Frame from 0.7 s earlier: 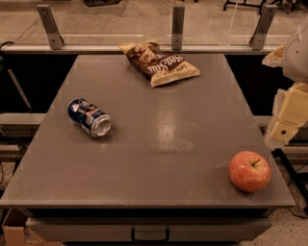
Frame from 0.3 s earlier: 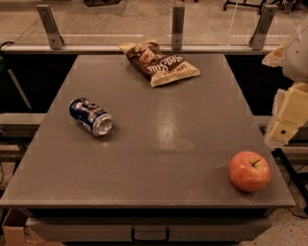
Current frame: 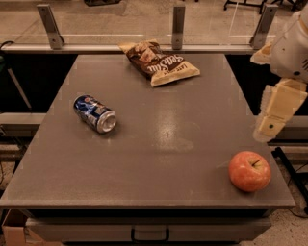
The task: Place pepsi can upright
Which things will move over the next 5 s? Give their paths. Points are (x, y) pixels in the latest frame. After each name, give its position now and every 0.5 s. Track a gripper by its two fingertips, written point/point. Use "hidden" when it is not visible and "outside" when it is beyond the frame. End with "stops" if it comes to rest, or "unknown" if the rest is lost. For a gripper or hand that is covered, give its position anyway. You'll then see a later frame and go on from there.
blue Pepsi can: (95, 114) (94, 115) (93, 116) (92, 116) (95, 114) (92, 117) (90, 117) (90, 117) (95, 115) (99, 113) (105, 103)
robot gripper: (260, 138)/(252, 60) (201, 128)/(204, 57) (173, 122)/(181, 55) (159, 119)/(170, 54) (124, 112)/(140, 52) (88, 108)/(108, 52) (71, 112)/(100, 66) (63, 120)/(103, 87) (71, 122)/(104, 97) (81, 121)/(105, 99) (86, 109)/(110, 89)

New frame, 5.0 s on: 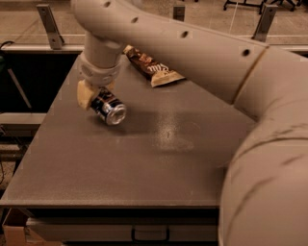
blue Pepsi can: (105, 103) (121, 69) (134, 50) (143, 44) (147, 49) (158, 56) (169, 63) (180, 73) (188, 85) (193, 93) (196, 95)
robot gripper: (86, 109)/(110, 89) (99, 66)/(118, 50) (112, 42)/(126, 28) (123, 35)/(131, 20) (128, 44)/(133, 23) (141, 51)/(144, 30) (153, 59)/(155, 37) (167, 70)/(167, 48) (177, 84)/(175, 61) (182, 92)/(181, 69) (194, 100)/(191, 65)

